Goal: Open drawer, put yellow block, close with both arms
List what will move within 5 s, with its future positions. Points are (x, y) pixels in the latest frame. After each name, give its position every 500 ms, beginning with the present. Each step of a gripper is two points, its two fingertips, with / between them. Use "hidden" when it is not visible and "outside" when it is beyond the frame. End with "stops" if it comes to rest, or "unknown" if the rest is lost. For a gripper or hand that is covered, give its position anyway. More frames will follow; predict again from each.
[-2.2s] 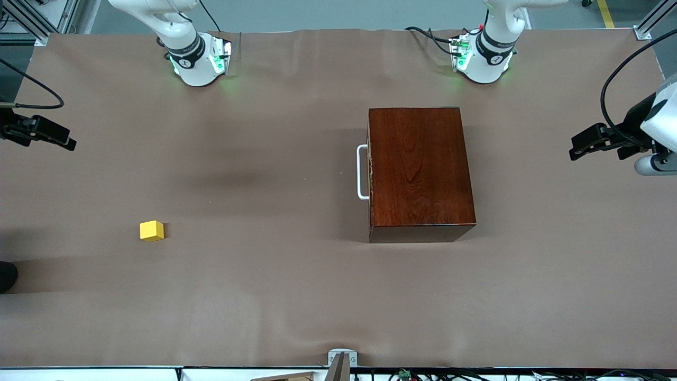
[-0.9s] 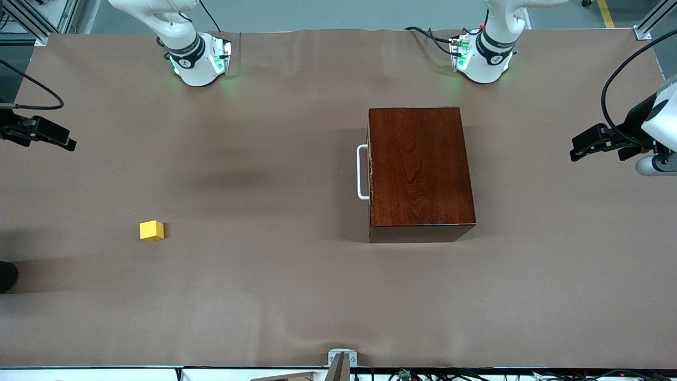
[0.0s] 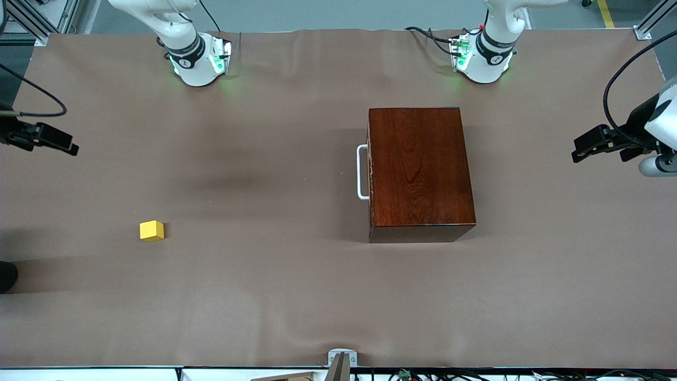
robot's left gripper: (575, 159)/(621, 158) (495, 151)/(539, 152) (362, 128)/(402, 133) (334, 140)/(368, 144) (332, 159)/(364, 162) (329, 169)/(359, 171) (331, 172)/(361, 173) (329, 170)/(358, 171) (331, 172)/(360, 173) (332, 175)/(361, 175) (320, 176)/(349, 176)
robot's right gripper: (35, 147)/(76, 152) (45, 161)/(85, 165) (49, 171)/(88, 175) (69, 191)/(105, 195) (98, 208)/(131, 211) (110, 215)/(142, 217) (116, 222)/(146, 222) (116, 233)/(146, 230) (125, 236)/(153, 233) (129, 235)/(157, 231) (136, 230)/(163, 224)

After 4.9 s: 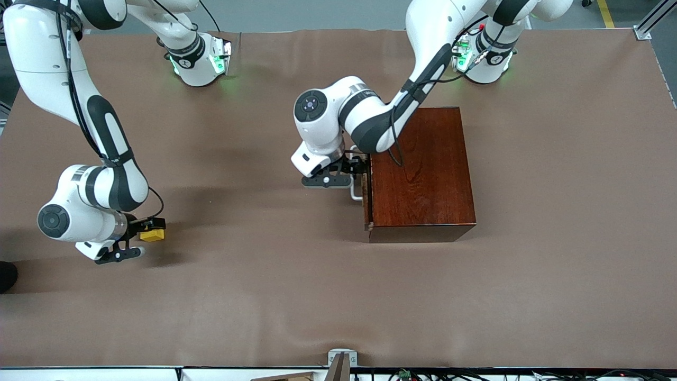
yellow block: (151, 231) (151, 231) (150, 233) (142, 236) (127, 239) (120, 238) (127, 233) (141, 227) (158, 221) (177, 214) hidden
wooden drawer with white handle: (407, 173) (397, 173) (387, 173) (381, 173) (380, 173) (376, 173) (373, 173) stops
robot's left gripper: (325, 177)/(354, 176) (313, 174)/(342, 175) (302, 172)/(332, 172) (297, 170)/(327, 171) (297, 169)/(326, 170) (295, 168)/(324, 169) (268, 149)/(298, 153) (265, 150)/(296, 154) (307, 148)/(343, 147) (418, 145)/(461, 152) (520, 151)/(566, 158)
robot's right gripper: (135, 231)/(162, 226) (140, 229)/(162, 225) (142, 233)/(158, 230) (137, 238)/(153, 234) (118, 241)/(135, 235) (108, 241)/(124, 229) (112, 243)/(124, 226) (126, 239)/(135, 220) (145, 230)/(151, 210) (173, 221)/(178, 201) (229, 207)/(232, 187)

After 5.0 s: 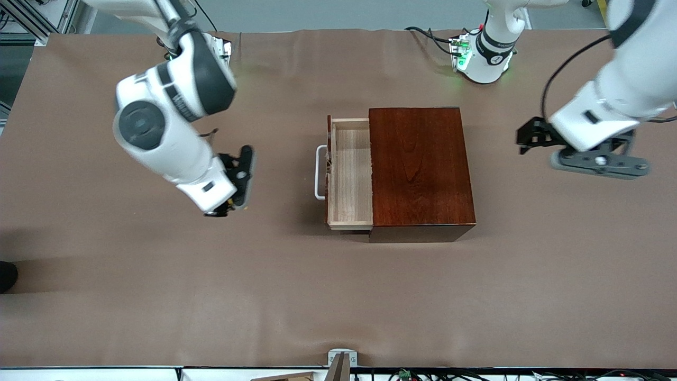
yellow block: hidden (300, 183) (330, 179) (341, 174) (344, 176) (345, 179) stops
robot's left gripper: (523, 151)/(569, 158) (557, 151)/(602, 154) (555, 152)/(601, 154) (554, 151)/(599, 154) (552, 152)/(597, 154) (551, 152)/(596, 154) (550, 153)/(594, 156) (549, 153)/(594, 156) (547, 153)/(592, 156) (505, 146)/(549, 155) (393, 120)/(427, 140)
robot's right gripper: (231, 206)/(235, 186) (286, 190)/(290, 170) (331, 185)/(332, 167) (343, 181)/(342, 164) (346, 187)/(345, 170) (346, 188)/(345, 172) (346, 193)/(345, 166) (350, 192)/(349, 164) (332, 190)/(335, 159) (258, 213)/(274, 179) (170, 221)/(198, 188)

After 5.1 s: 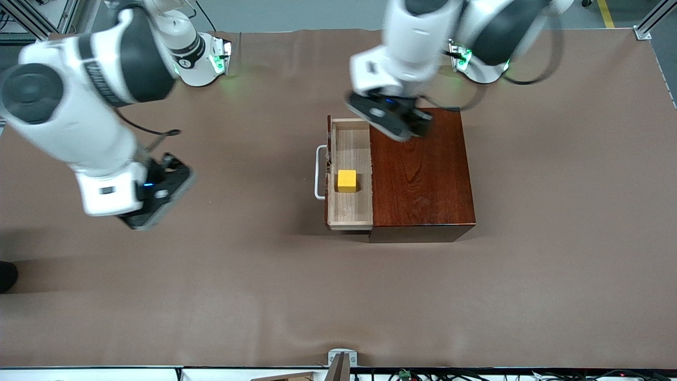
yellow block: (347, 181) (347, 181) (347, 181) (347, 181) (348, 181) (351, 181) (361, 181) (371, 181) hidden hidden hidden
wooden drawer with white handle: (370, 173) (370, 173) (370, 173) (370, 173) (372, 173) (376, 173) (386, 173) (399, 173) (410, 173) stops
robot's left gripper: (372, 113)/(403, 135) (300, 118)/(308, 148) (296, 146)/(296, 174) (309, 161)/(310, 190) (320, 168)/(321, 197) (326, 164)/(326, 193) (335, 161)/(334, 190) (351, 162)/(349, 190) (365, 163)/(364, 193) (364, 165)/(365, 194) (331, 162)/(348, 187)
robot's right gripper: (151, 220)/(182, 188) (88, 204)/(126, 179) (68, 164)/(109, 154) (55, 150)/(95, 147) (54, 146)/(94, 143) (41, 146)/(82, 144) stops

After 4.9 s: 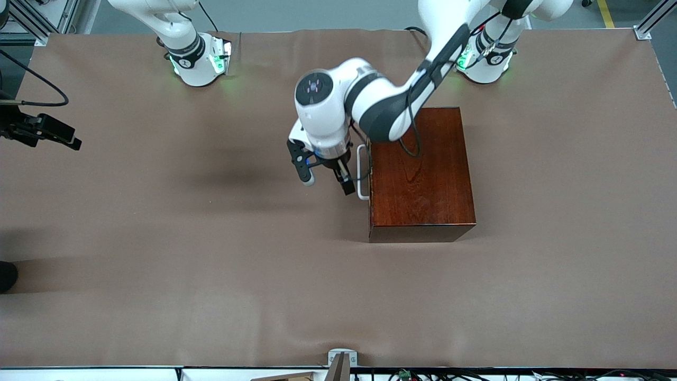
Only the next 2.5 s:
robot's left gripper: (336, 164)/(348, 190) (364, 155)/(393, 178) (482, 170)/(530, 186) (561, 152)/(611, 159) (565, 151)/(611, 154) (569, 146)/(615, 146)

